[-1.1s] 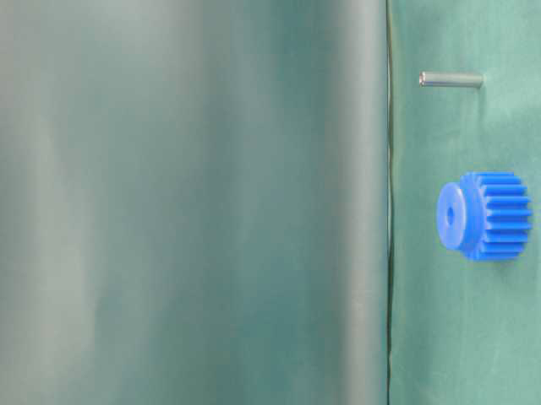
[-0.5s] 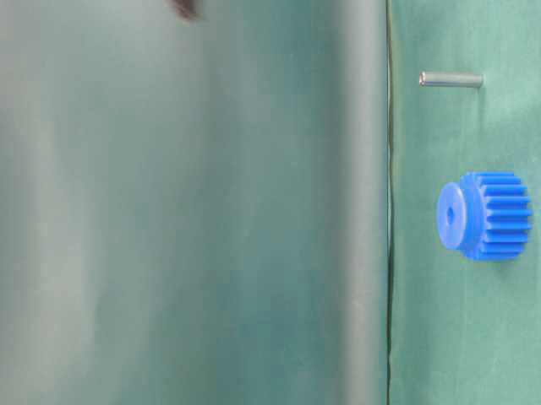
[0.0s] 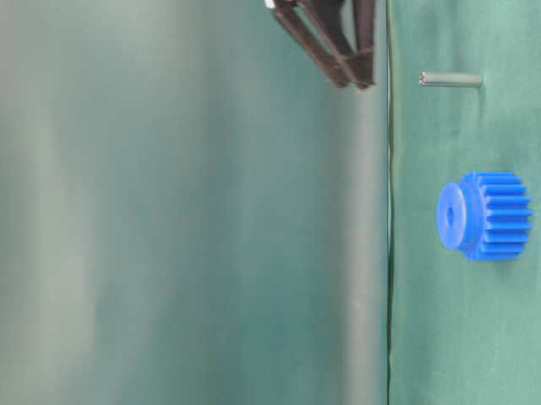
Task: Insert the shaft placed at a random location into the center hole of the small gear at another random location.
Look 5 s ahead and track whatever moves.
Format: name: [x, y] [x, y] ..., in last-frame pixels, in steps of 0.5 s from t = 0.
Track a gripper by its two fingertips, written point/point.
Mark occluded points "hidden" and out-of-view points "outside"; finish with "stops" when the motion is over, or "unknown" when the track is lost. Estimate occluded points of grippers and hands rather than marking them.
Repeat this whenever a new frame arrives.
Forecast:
silver metal shaft: [451, 79] [451, 79] [451, 79] [423, 78] [389, 76] [372, 132] [381, 208] [393, 221] [416, 218] hidden hidden
black and white gripper: [366, 88]/[342, 85] [394, 89]/[378, 86] [421, 90]/[414, 88] [398, 89]/[393, 87] [362, 88]/[357, 86] [343, 146]/[338, 143] [350, 224]/[345, 221] [363, 237]/[358, 234] [390, 235]/[384, 232] [428, 235]/[423, 233] [446, 237]/[440, 234]

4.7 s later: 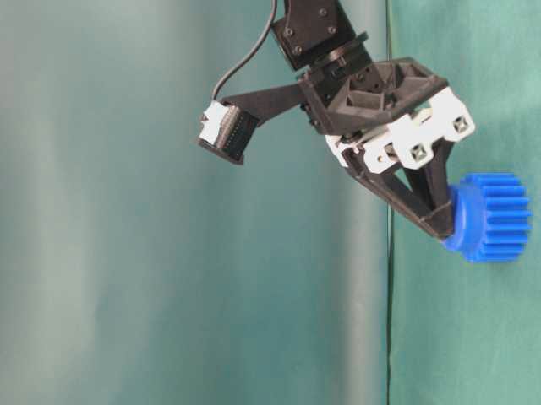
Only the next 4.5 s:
black and white gripper: [446, 236]/[441, 234] [446, 237]/[439, 234] [381, 241]/[361, 228] [330, 194]/[310, 186] [281, 99]/[267, 96] [249, 8]/[240, 5] outside outside outside outside

